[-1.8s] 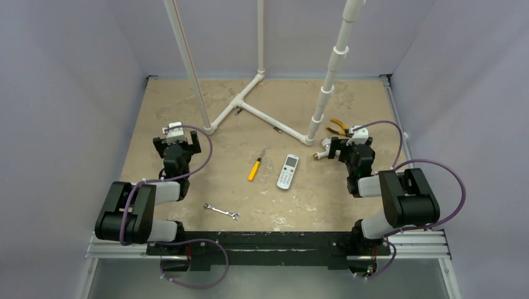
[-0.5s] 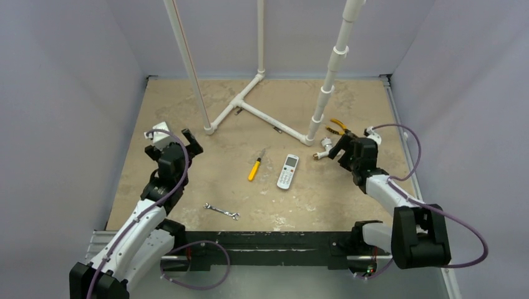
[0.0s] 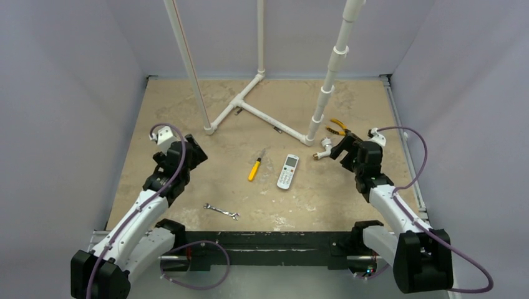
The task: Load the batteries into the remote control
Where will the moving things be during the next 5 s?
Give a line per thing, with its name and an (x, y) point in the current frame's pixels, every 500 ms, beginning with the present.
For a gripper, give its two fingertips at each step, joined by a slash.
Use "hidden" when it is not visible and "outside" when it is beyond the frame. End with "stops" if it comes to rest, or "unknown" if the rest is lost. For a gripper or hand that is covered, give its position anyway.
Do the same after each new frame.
white remote control: (288, 172) (288, 172) (286, 172) (281, 172) (280, 176) (276, 174) (270, 168) (264, 161) stops
robot's left gripper: (178, 161)/(199, 149) (195, 157)/(215, 150) (199, 158)/(219, 151) (199, 158)/(219, 152) (202, 159)/(222, 152) (231, 147)/(244, 138) (247, 155)/(259, 146) (254, 155)/(261, 149) (258, 153)/(261, 151) (255, 150)/(258, 149) (260, 155)/(262, 155)
robot's right gripper: (331, 149)/(351, 159) (287, 172)/(308, 176) (280, 170)/(292, 173) (273, 172)/(278, 173) (274, 178)/(278, 177) (275, 178)/(279, 175) (266, 170)/(270, 166) (266, 163)/(270, 159) (263, 165)/(273, 156) (267, 169)/(283, 148) (264, 186)/(275, 164)

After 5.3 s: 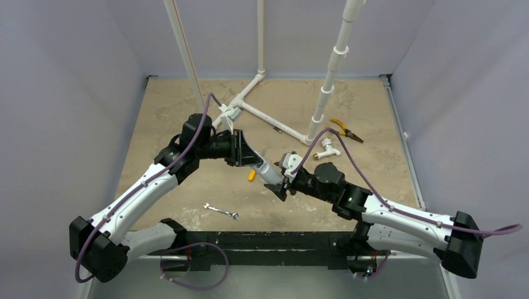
white battery cover: (274, 177) (272, 174) (270, 170) (269, 170) (269, 170) (269, 173) (271, 182) (274, 187) stops
robot's left gripper: (260, 159)/(263, 160) (262, 157)/(264, 158) (263, 150)/(268, 150) (264, 149)/(269, 150) (265, 152)/(268, 152) (264, 155)/(267, 155) (267, 164)/(269, 164) (271, 167)/(273, 167) stops
robot's right gripper: (264, 184)/(273, 164) (265, 180)/(271, 168) (262, 178)/(269, 168) (260, 174)/(267, 164) (260, 173)/(268, 163) (265, 182)/(278, 158) (279, 192)/(284, 165) (280, 192)/(281, 174) stops

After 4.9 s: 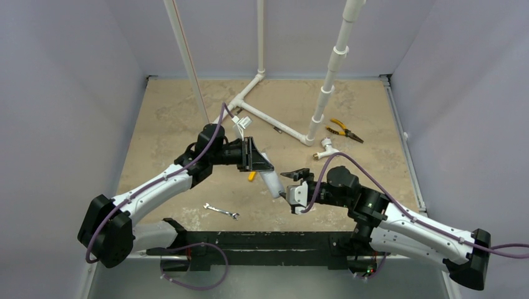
robot's right gripper: (279, 192)/(280, 174) (279, 191)/(280, 173) (280, 190)/(281, 173) (281, 191)/(283, 173) (283, 190)/(285, 173) (283, 192)/(285, 171) (285, 195)/(287, 173) (280, 181)/(290, 162) (277, 181)/(291, 169) (278, 185)/(286, 178) (280, 184)/(287, 177)

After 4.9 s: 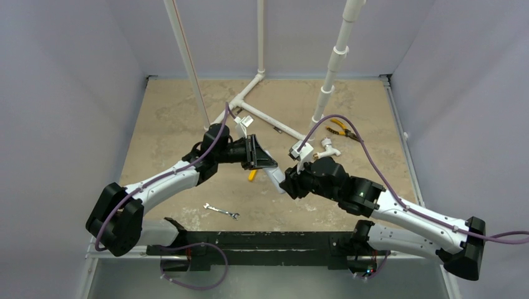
white remote control: (273, 173) (273, 173) (264, 172) (254, 169) (246, 166) (242, 165) (239, 166) stops
white battery cover: (280, 183) (282, 181) (295, 162) hidden hidden (291, 185) stops
robot's left gripper: (275, 165)/(277, 164) (275, 165)/(277, 164) (265, 164)/(268, 162) (247, 155)/(250, 154) (246, 157)/(249, 156) (238, 153)/(241, 153) (236, 156)/(239, 156) stops
robot's right gripper: (280, 184)/(287, 177) (283, 183)/(287, 179) (295, 169)/(301, 166) (293, 182)/(298, 180) (286, 187)/(299, 183) (269, 152)/(283, 151) (259, 135)/(280, 141) (268, 131)/(285, 139) (271, 125)/(287, 133) stops

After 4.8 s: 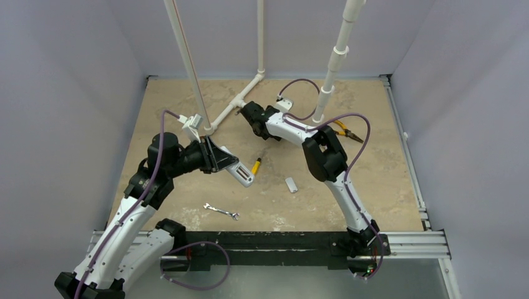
robot's right gripper: (273, 125)/(284, 132) (276, 126)/(283, 131) (279, 130)/(284, 133) (271, 133)/(283, 136) (266, 127)/(280, 134) (272, 124)/(287, 133) (273, 125)/(287, 132) (275, 123)/(288, 130) (275, 124)/(287, 130) (278, 125)/(287, 130) (286, 130)/(294, 134)

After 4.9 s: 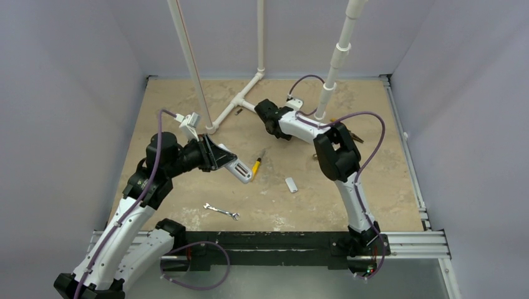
white remote control: (236, 164) (236, 164) (232, 162) (231, 161) (230, 161) (228, 160) (226, 158) (224, 157) stops
robot's left gripper: (233, 155)/(236, 155) (232, 155)/(236, 155) (230, 154)/(234, 154) (228, 153)/(232, 153) (227, 152)/(231, 152) (220, 147)/(223, 147) (221, 147)/(224, 148) (222, 146)/(226, 147) (222, 147)/(225, 148) stops
robot's right gripper: (285, 129)/(292, 133) (288, 142)/(297, 144) (277, 157)/(286, 155) (264, 166)/(272, 161) (260, 170)/(272, 160) (238, 130)/(250, 121) (238, 122)/(252, 121) (237, 113)/(249, 116) (237, 109)/(244, 112) stops

